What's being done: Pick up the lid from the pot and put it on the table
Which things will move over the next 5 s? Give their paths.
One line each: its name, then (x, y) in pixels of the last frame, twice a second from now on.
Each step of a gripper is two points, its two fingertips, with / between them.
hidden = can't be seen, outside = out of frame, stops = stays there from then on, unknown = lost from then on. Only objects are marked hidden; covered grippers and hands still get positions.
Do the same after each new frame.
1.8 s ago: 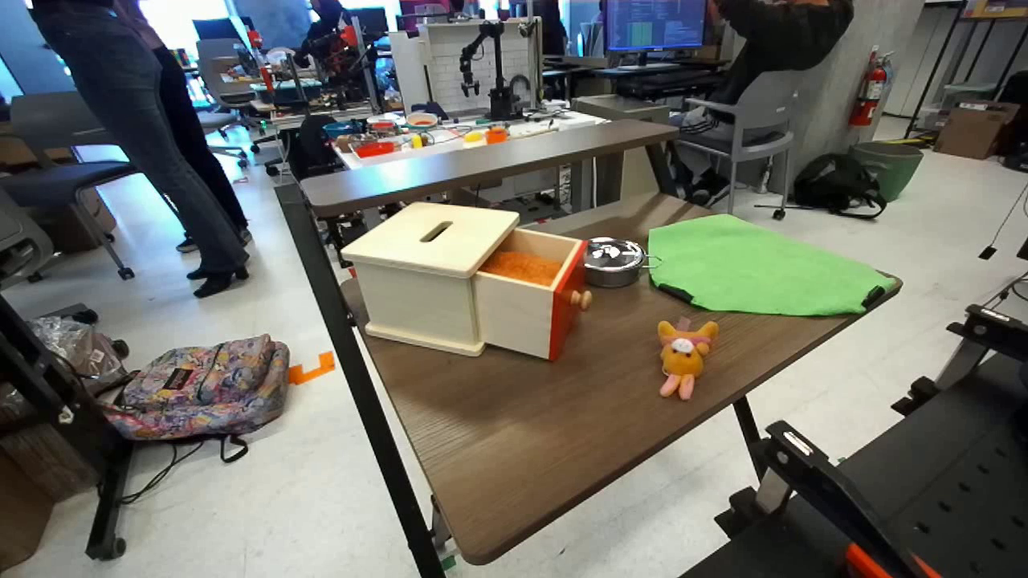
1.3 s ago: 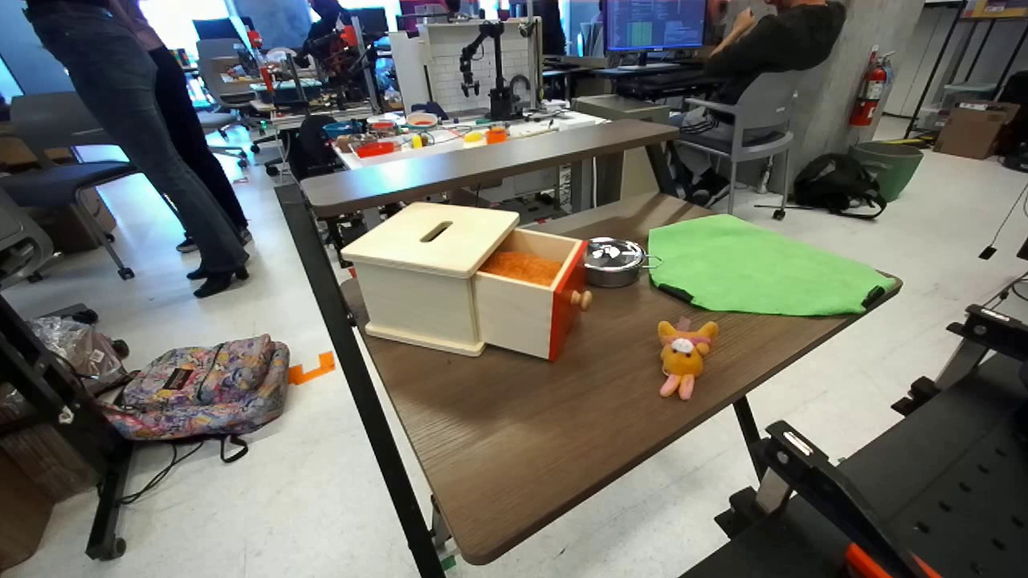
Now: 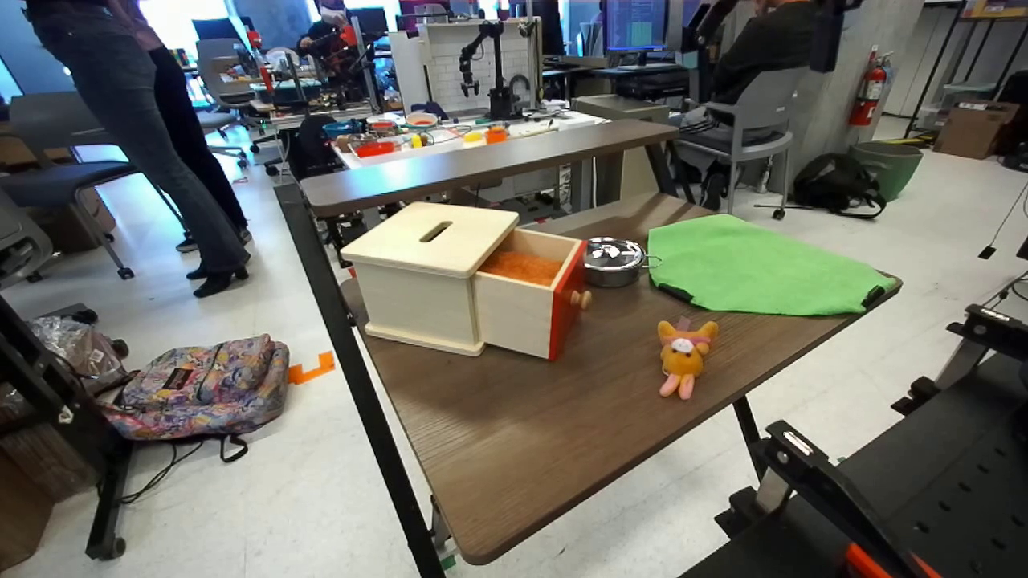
gripper: (818, 68)/(706, 98) (736, 140)/(650, 150) (679, 205)/(608, 206) (663, 226)/(600, 222) (645, 241)/(607, 238) (619, 237)/(607, 235) (626, 236)/(581, 230) (632, 235)/(573, 226) (628, 246)/(581, 238) (613, 249)/(598, 247) (611, 243)/(598, 241)

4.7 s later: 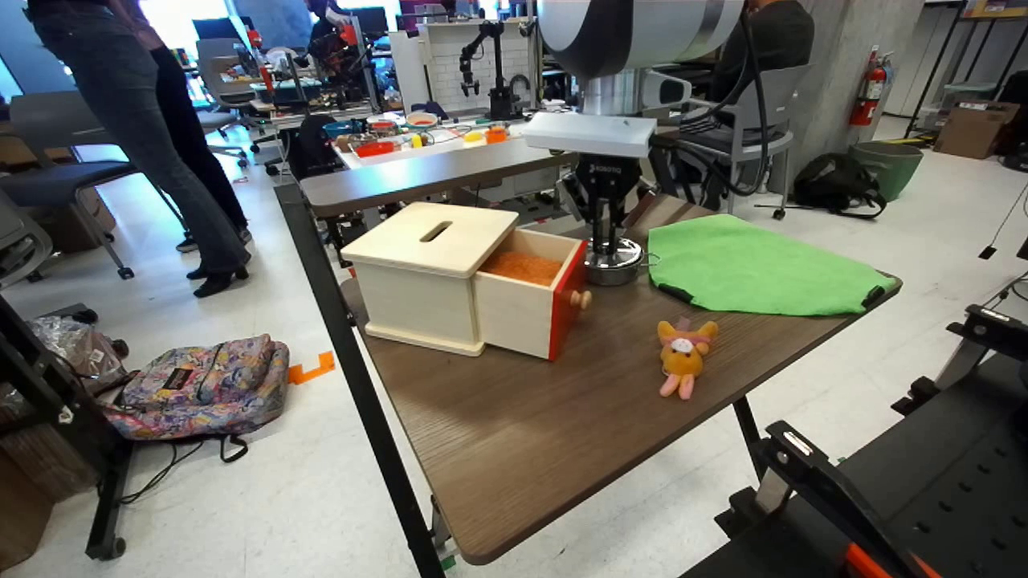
round silver pot lid: (609, 252) (598, 226) (619, 215) (641, 204) (644, 209) (643, 217) (627, 227) (616, 233) stops
gripper: (613, 248)/(600, 246) (606, 226)/(593, 224) (615, 190)/(602, 188) (649, 197)/(636, 196) (660, 210)/(647, 208) (651, 215)/(639, 214) (635, 225)/(623, 223) (623, 231)/(612, 230) (625, 233)/(603, 231) (640, 230)/(591, 225) (639, 222)/(587, 217)

